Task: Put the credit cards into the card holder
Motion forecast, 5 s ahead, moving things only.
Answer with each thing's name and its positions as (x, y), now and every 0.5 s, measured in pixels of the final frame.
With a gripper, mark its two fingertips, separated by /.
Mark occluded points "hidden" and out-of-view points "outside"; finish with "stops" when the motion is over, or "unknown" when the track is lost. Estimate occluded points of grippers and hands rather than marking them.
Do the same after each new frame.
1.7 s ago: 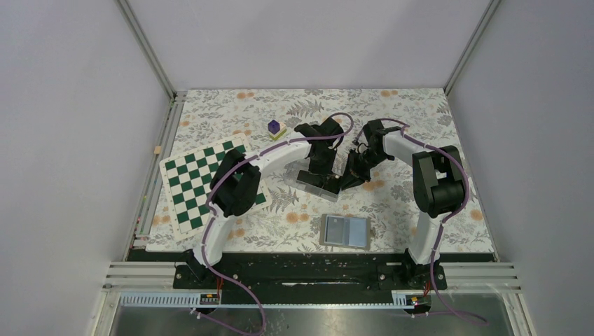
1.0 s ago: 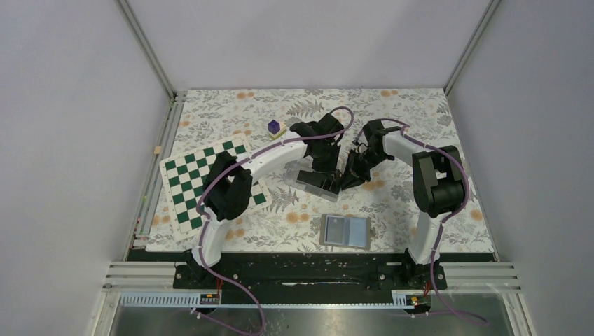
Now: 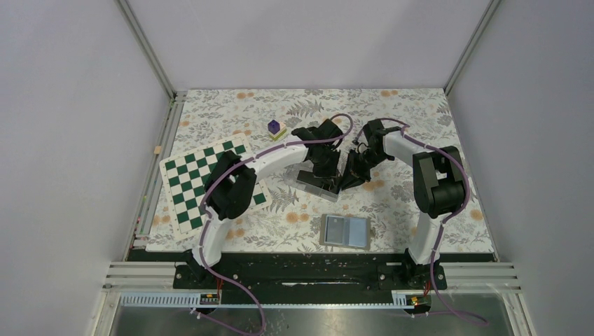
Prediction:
black credit card: (326, 184) (322, 182) (325, 176) (327, 172) (327, 174) (337, 203) (353, 217) (354, 219) (351, 220) (349, 222) (349, 226)
robot's left gripper: (334, 184)/(334, 184) (318, 173)/(319, 173) (327, 177)/(327, 176) (326, 175)/(326, 175) (325, 179)/(325, 179) (314, 193)/(319, 187) (321, 231)/(324, 229) stops
robot's right gripper: (339, 187)/(341, 189) (340, 175)/(350, 179) (334, 183)/(338, 189) (331, 175)/(332, 179) (327, 174)/(327, 174) (336, 196)/(336, 196) (358, 216)/(358, 216) (356, 216)/(356, 216) (354, 216)/(354, 216) (352, 219)/(352, 219) (351, 224)/(351, 224)

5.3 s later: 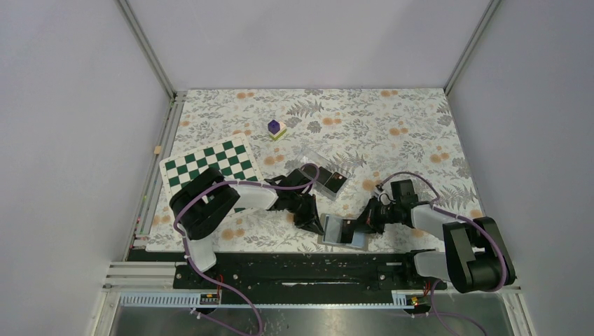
black credit card: (347, 231) (343, 231) (341, 231) (336, 231) (333, 230) (333, 228) (337, 226) (339, 226) (325, 224) hidden hidden
grey card holder with blue sleeves: (343, 232) (343, 232) (343, 233) (343, 233) (341, 232) (342, 232) (345, 231) (348, 231) (334, 229) (321, 226) (317, 227)
robot's left gripper: (323, 233)/(323, 233) (323, 233)/(323, 233) (323, 233)/(324, 233) (323, 233)/(323, 233) (318, 228)/(324, 226) (318, 224)/(325, 220) (324, 220)/(329, 217) (336, 222)/(339, 220) (321, 221)/(321, 220) (297, 217)/(297, 217) (302, 217)/(303, 217)
robot's right gripper: (349, 228)/(349, 228) (344, 227)/(345, 228) (343, 227)/(351, 230) (331, 229)/(340, 234) (328, 224)/(343, 229) (342, 230)/(348, 231) (345, 232)/(347, 232) (345, 233)/(347, 233) (339, 226)/(346, 227) (331, 218)/(339, 220) (327, 219)/(335, 221)

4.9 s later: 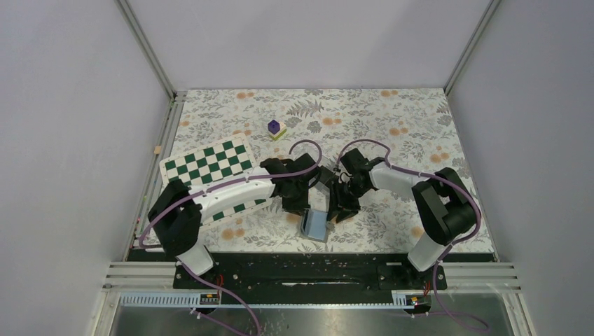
robot's left gripper: (302, 214)/(303, 214) (305, 219)/(306, 219) (293, 217)/(293, 217) (290, 218)/(290, 218) (304, 221)/(311, 222) (317, 236)/(327, 235) (315, 231)/(319, 230) (308, 234)/(309, 234) (317, 227)/(323, 226) (323, 228)/(327, 228) (325, 228)/(327, 228)
robot's right gripper: (328, 219)/(336, 221) (330, 223)/(337, 224) (333, 230)/(338, 230) (332, 234)/(338, 234) (333, 234)/(333, 234) (331, 233)/(332, 233) (321, 224)/(323, 224) (316, 220)/(319, 220) (318, 221)/(320, 222) stops

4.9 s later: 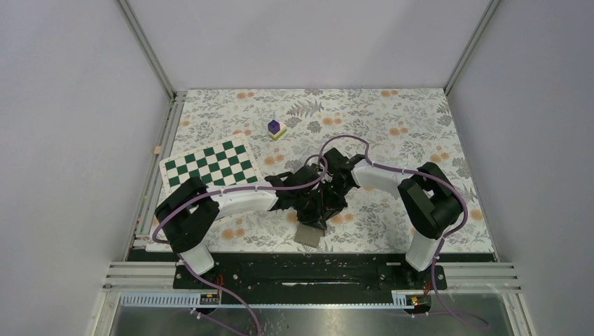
robot's left gripper: (325, 228)/(326, 228) (327, 228)/(327, 228) (319, 227)/(319, 227) (312, 225)/(313, 225) (322, 222)/(326, 221) (324, 229)/(325, 229) (318, 230)/(318, 230) (314, 225)/(314, 225) (311, 228)/(311, 228) stops

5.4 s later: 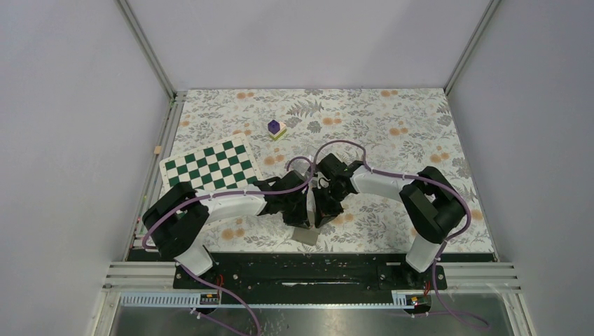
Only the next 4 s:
robot's left gripper: (309, 226)/(309, 226) (308, 226)/(308, 226) (310, 227)/(310, 227) (309, 223)/(313, 223) (291, 196)/(306, 188) (243, 189)/(254, 175) (198, 173)/(223, 166) (198, 175)/(223, 170) (208, 160)/(233, 160)
robot's right gripper: (317, 226)/(317, 226) (314, 225)/(314, 225) (316, 226)/(316, 226) (317, 220)/(317, 220) (326, 195)/(344, 197) (363, 177)/(385, 184) (398, 180)/(424, 186) (395, 169)/(421, 172) (395, 160)/(419, 165)

